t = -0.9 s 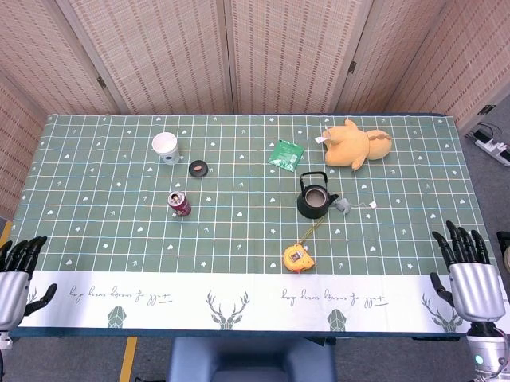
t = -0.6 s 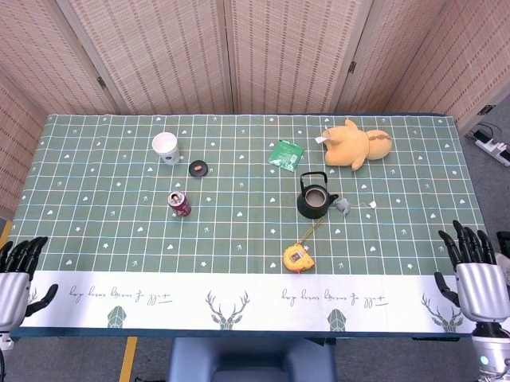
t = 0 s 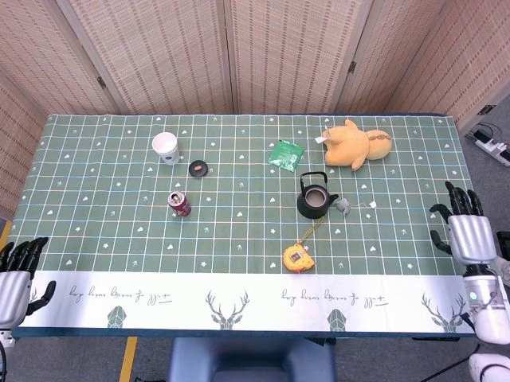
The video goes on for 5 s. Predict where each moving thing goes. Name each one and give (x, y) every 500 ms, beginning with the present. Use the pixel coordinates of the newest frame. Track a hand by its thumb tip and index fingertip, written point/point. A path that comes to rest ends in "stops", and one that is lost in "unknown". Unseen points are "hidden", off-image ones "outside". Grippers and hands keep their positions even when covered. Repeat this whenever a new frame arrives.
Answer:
grey tea bag with string and tag: (343, 205) (343, 205) (343, 205) (343, 205) (343, 205) (343, 205) (343, 205) (343, 205) (343, 205) (334, 203) (338, 189)
left robot hand: (53, 282)/(47, 238) (52, 283)/(44, 238) (54, 284)/(47, 240) (53, 285)/(45, 240) (53, 286)/(45, 241) (52, 286)/(45, 241) (51, 286)/(44, 241) (52, 286)/(44, 242) (50, 285)/(42, 241) (47, 285)/(38, 240) (39, 285)/(26, 241)
right robot hand: (433, 231)/(431, 210) (382, 213)/(381, 200) (381, 213)/(379, 199) (376, 211)/(374, 199) (373, 210)/(371, 200) (372, 209)/(371, 202) (372, 209)/(373, 205) (371, 207)/(372, 203) (356, 194)/(357, 190) (354, 178)/(355, 174) (350, 168)/(351, 163)

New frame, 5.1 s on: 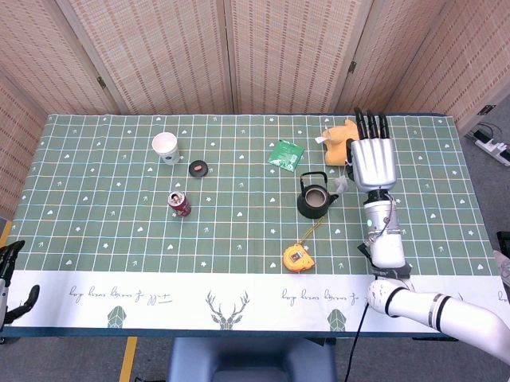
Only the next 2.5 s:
grey tea bag with string and tag: (341, 185) (316, 195) stops
left robot hand: (37, 286)/(23, 241) (30, 286)/(14, 242) (31, 286)/(15, 242) (34, 286)/(21, 242) (36, 286)/(22, 242) (47, 286)/(38, 242)
right robot hand: (347, 167)/(349, 162) (335, 169)/(336, 164) (334, 181)/(333, 177) (350, 204)/(344, 189) (353, 212)/(343, 177) (445, 254)/(459, 208)

